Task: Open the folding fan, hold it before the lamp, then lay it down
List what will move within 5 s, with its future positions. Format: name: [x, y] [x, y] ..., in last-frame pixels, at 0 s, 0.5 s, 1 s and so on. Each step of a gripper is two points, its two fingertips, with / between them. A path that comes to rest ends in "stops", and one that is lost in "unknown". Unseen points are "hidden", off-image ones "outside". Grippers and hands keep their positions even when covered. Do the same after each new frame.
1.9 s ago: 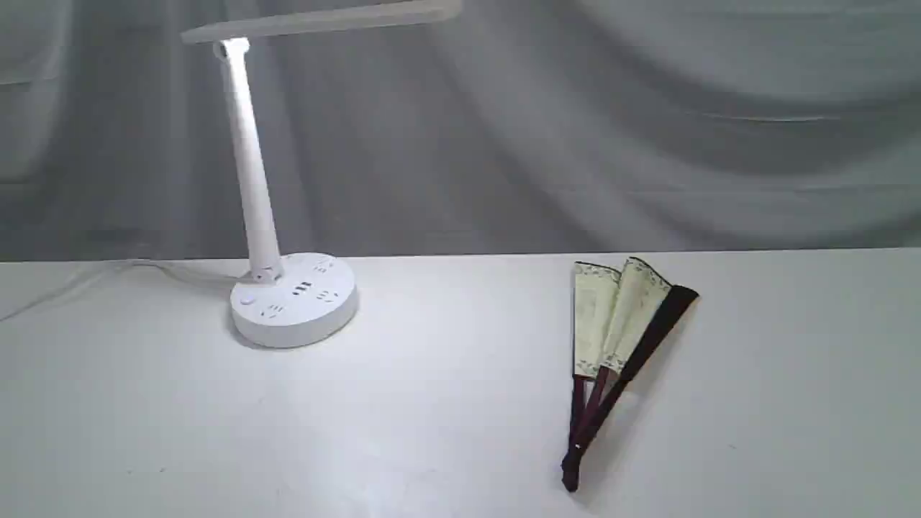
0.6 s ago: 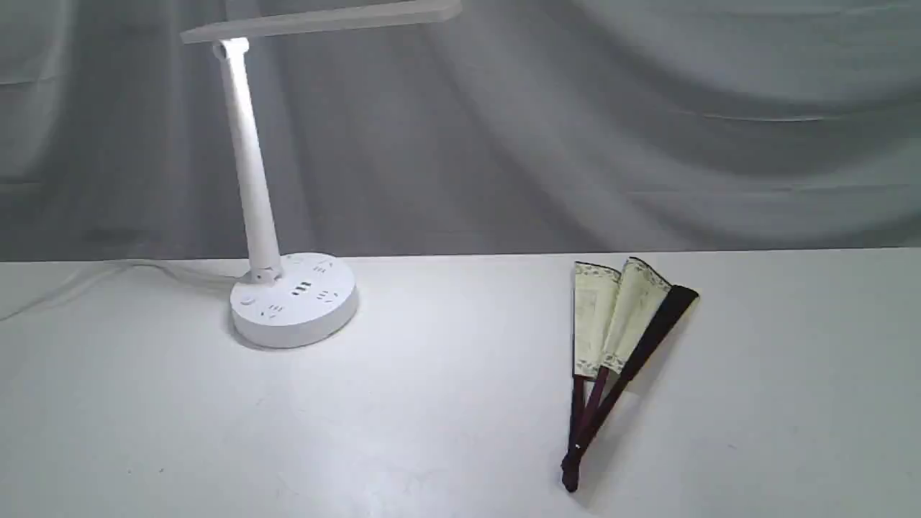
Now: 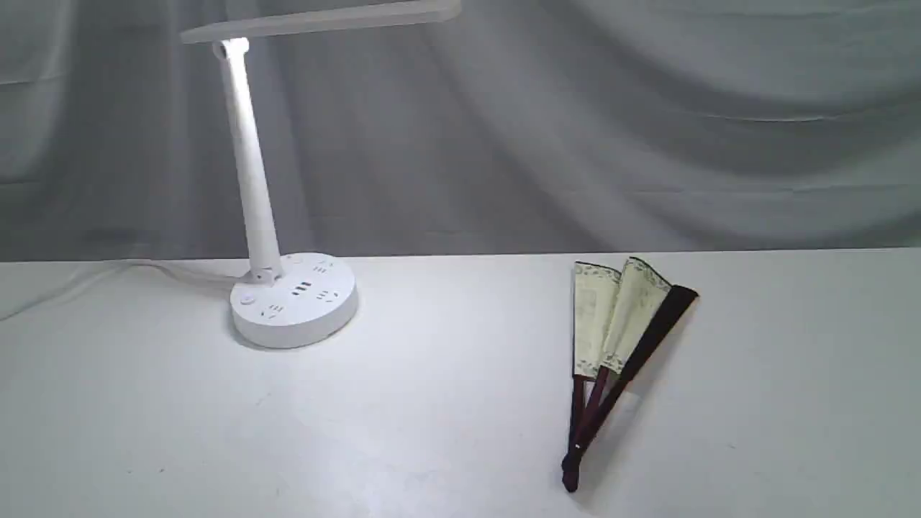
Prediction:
robot's left gripper: outside outside outside [40, 376]/[40, 376] [108, 356]/[114, 356] [117, 420]/[146, 422] [119, 437]/[149, 440] [168, 427]/[197, 430] [197, 444]/[225, 449] stops
robot's right gripper: outside outside outside [898, 382]/[898, 382] [796, 336]/[841, 335] [757, 401]/[800, 406] [713, 422]/[752, 431] [653, 411]/[698, 431] [609, 383]/[642, 412] [594, 353]/[619, 386] [606, 354]/[623, 375]

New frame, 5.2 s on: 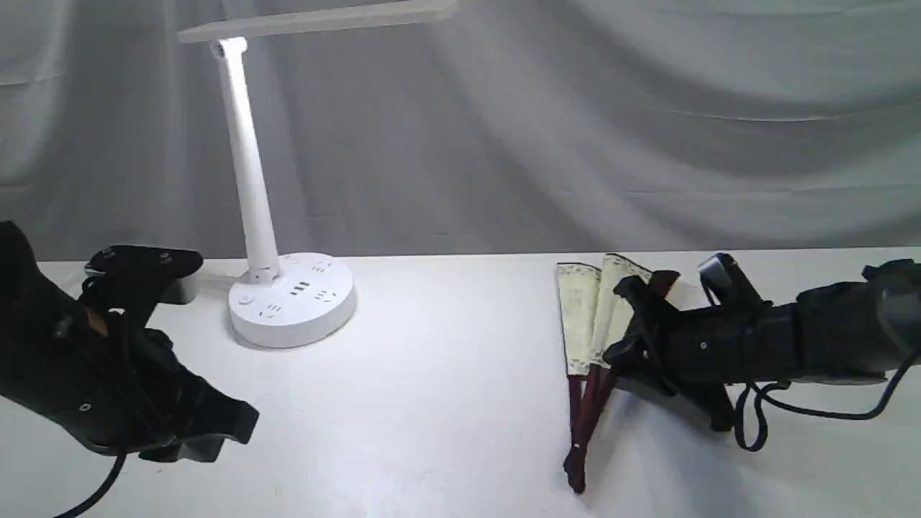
cream paper folding fan: [603, 341] [592, 337] [584, 316] [580, 301] [587, 325] [590, 322] stops
robot's left gripper: [198, 443]/[226, 448] [198, 443]/[226, 448] [198, 443]/[226, 448] [200, 437]/[228, 442] [201, 435]/[228, 440] [201, 435]/[229, 440] [225, 419]/[250, 425] [201, 411]/[227, 420] [193, 401]/[194, 401] [241, 355]/[241, 355] [314, 383]/[333, 368]
robot's right gripper: [606, 360]/[614, 371] [589, 356]/[594, 364] [597, 331]/[599, 337] [601, 308]/[602, 314] [601, 330]/[603, 336] [611, 328]/[612, 335] [624, 348]/[626, 356] [627, 339]/[629, 347] [626, 348]/[628, 355] stops

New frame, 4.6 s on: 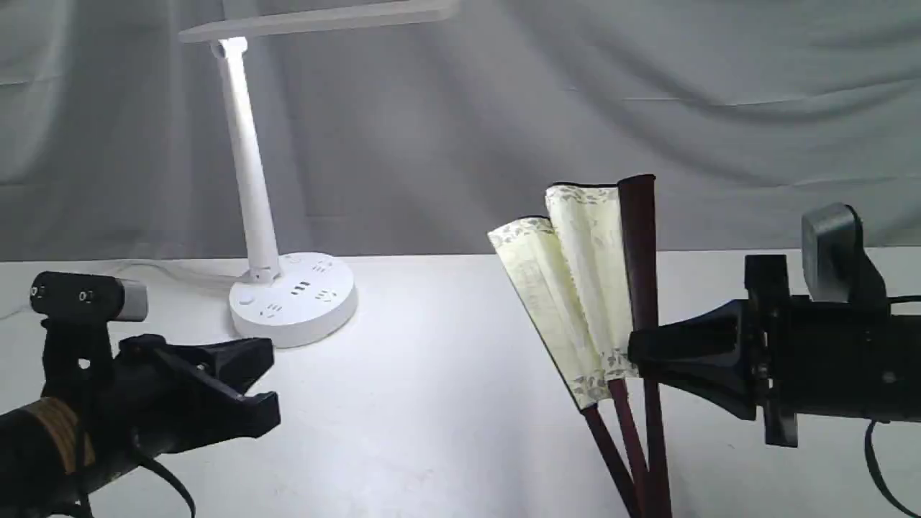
cream paper folding fan: [591, 319] [591, 319] [590, 317] [589, 315] [589, 314] [589, 314] [589, 314] [590, 304] [590, 286] [593, 281] [598, 285]
robot's left gripper: [269, 353]/[271, 353] [327, 381]/[344, 364] [410, 349]/[416, 324] [460, 366]/[471, 326] [538, 368]/[550, 325] [557, 362]/[569, 320] [567, 347]/[572, 331] [570, 337]/[571, 334] [555, 316]/[555, 313] [545, 303]/[545, 301] [550, 312]/[550, 310]
robot's right gripper: [626, 348]/[628, 355] [626, 351]/[628, 357] [626, 351]/[628, 357] [626, 352]/[628, 358] [626, 352]/[628, 358] [626, 352]/[628, 358] [626, 352]/[628, 358] [626, 353]/[628, 358] [628, 323]/[630, 328] [637, 306]/[640, 311] [648, 312]/[651, 317]

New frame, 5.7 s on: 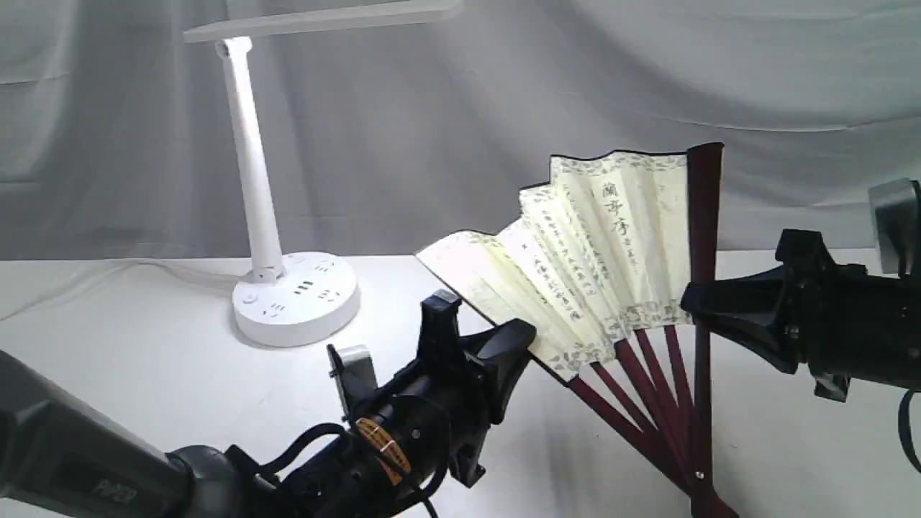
cream paper folding fan: [604, 292] [622, 283] [629, 272] [635, 259] [642, 247] [643, 242] [637, 245] [632, 246] [625, 240] [590, 223] [544, 203]
robot's left gripper: [532, 334]/[532, 332] [517, 328]/[516, 325] [501, 324]/[501, 321] [487, 319]/[487, 316] [460, 312]/[459, 310] [452, 311]/[451, 309] [443, 311]/[442, 309] [437, 317]/[436, 315] [423, 304]/[422, 302] [386, 289]/[385, 286] [343, 273]/[342, 270]
robot's right gripper: [682, 300]/[685, 305] [723, 289]/[726, 296] [727, 289]/[730, 296] [779, 275]/[781, 282] [799, 271]/[800, 279] [807, 279]/[808, 287] [806, 289]/[807, 297] [803, 296]/[805, 305] [799, 282]/[800, 291] [779, 273]/[780, 282] [747, 262]/[747, 271]

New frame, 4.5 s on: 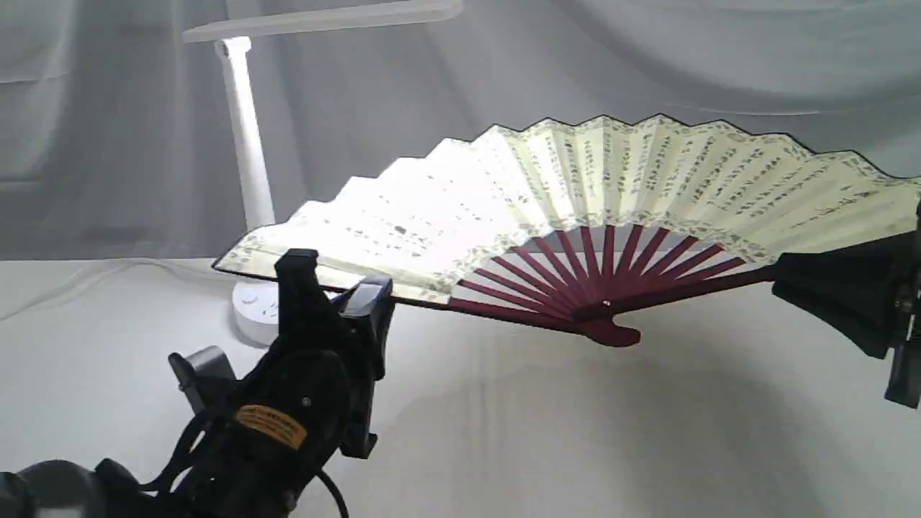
cream paper folding fan: [590, 223] [544, 203] [530, 186] [517, 181] [484, 160] [458, 142] [440, 123] [439, 118] [436, 122] [432, 119] [432, 107]
robot's left gripper: [386, 289]/[385, 286] [343, 273]/[342, 270] [328, 240]/[327, 238] [317, 239]/[316, 236] [278, 222]/[277, 219] [258, 198]/[257, 195] [235, 195]/[234, 192] [234, 185]/[233, 182] [238, 193]/[237, 190] [216, 166]/[215, 163] [213, 162]/[211, 159]
robot's right gripper: [779, 273]/[780, 282] [747, 262]/[747, 271] [745, 259]/[744, 268] [726, 259]/[726, 268] [685, 229]/[686, 237] [653, 200]/[655, 209] [628, 193]/[630, 201] [628, 182]/[630, 190] [627, 181]/[629, 190] [620, 174]/[621, 184] [628, 148]/[628, 158]

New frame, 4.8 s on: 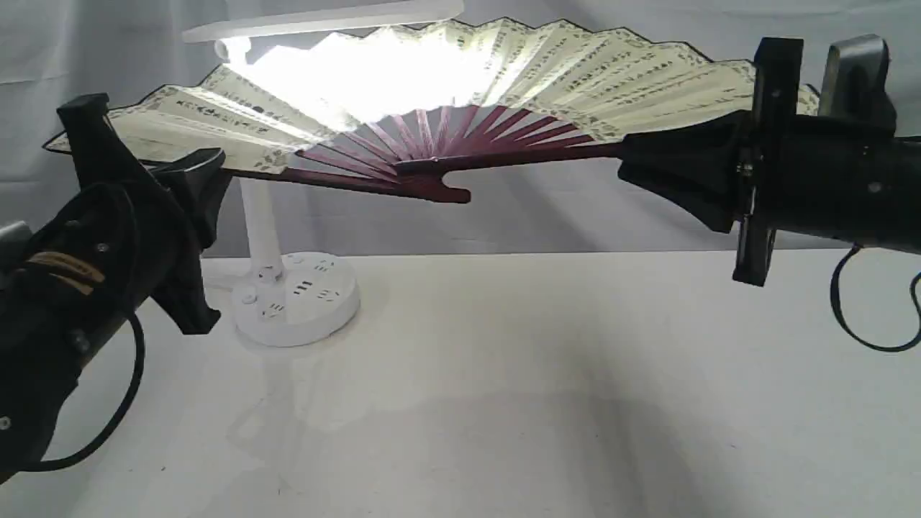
cream paper folding fan: [432, 107] [432, 107] [433, 108] [433, 108] [433, 108] [435, 130] [437, 168] [450, 206] [478, 246] [531, 284] [580, 319]
robot's left gripper: [213, 163]/[211, 160] [213, 162]/[211, 159] [213, 162]/[211, 159] [213, 162]/[211, 159] [213, 161]/[212, 158] [213, 161]/[212, 158] [218, 200]/[217, 197] [240, 233]/[239, 230] [282, 286]/[281, 284] [354, 326]/[354, 323] [418, 339]/[418, 336]
robot's right gripper: [627, 149]/[627, 159] [627, 149]/[628, 159] [627, 149]/[628, 159] [627, 149]/[628, 159] [627, 149]/[628, 159] [627, 149]/[628, 159] [627, 182]/[628, 192] [631, 249]/[633, 259] [654, 282]/[656, 291] [703, 340]/[706, 349] [757, 370]/[759, 379]

